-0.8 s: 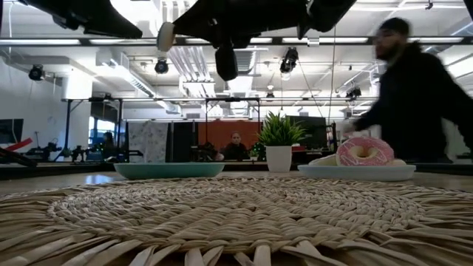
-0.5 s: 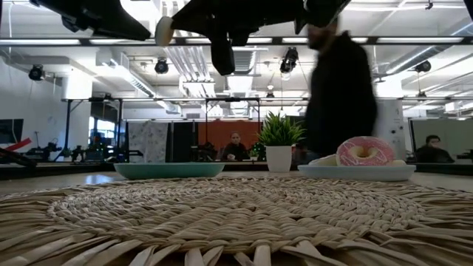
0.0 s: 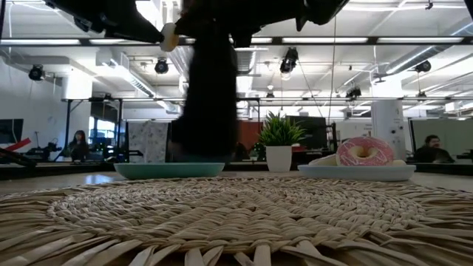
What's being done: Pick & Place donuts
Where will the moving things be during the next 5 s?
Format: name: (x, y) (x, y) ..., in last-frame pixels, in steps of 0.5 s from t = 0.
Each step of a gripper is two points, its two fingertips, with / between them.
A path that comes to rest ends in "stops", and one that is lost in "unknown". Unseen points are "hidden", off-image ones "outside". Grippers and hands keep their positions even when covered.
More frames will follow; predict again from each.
small white-iced donut: (169, 37) (169, 36) (169, 37) (169, 38) (168, 43) (174, 118) (183, 155) (184, 164) hidden hidden hidden
robot's left gripper: (155, 36)/(160, 36) (156, 40)/(165, 41) (157, 40)/(168, 42) (164, 40)/(167, 41) (163, 45)/(164, 45) (162, 126)/(162, 126) (179, 151)/(179, 151) (178, 162)/(178, 163) (166, 149)/(165, 152) (154, 60)/(149, 48) (118, 8)/outside
robot's right gripper: (175, 30)/(175, 30) (175, 28)/(175, 29) (175, 28)/(175, 28) (175, 32)/(175, 33) (184, 37)/(187, 48) (234, 11)/(242, 26) (238, 8)/(246, 24) (239, 13)/(248, 28) (239, 13)/(248, 29) (299, 15)/(305, 29) outside/(327, 14)

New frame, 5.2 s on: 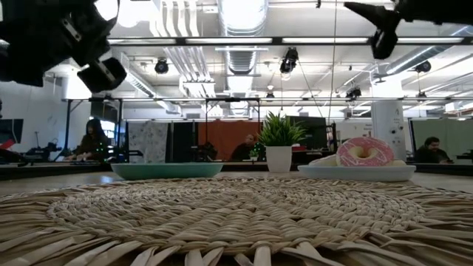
robot's left gripper: (112, 13)/outside (123, 57)/(116, 45) (104, 52)/(95, 39) (81, 7)/outside (68, 38)/(51, 33) (87, 49)/(74, 44) (89, 53)/(76, 48) stops
robot's right gripper: outside/(343, 1) (380, 4)/(371, 19) (378, 11)/(369, 27) (377, 12)/(370, 27) (377, 12)/(370, 27) (377, 12)/(369, 27) (377, 13)/(370, 27) (377, 14)/(370, 27) (408, 26)/(393, 36) (405, 42)/(390, 50) (404, 45)/(390, 53)

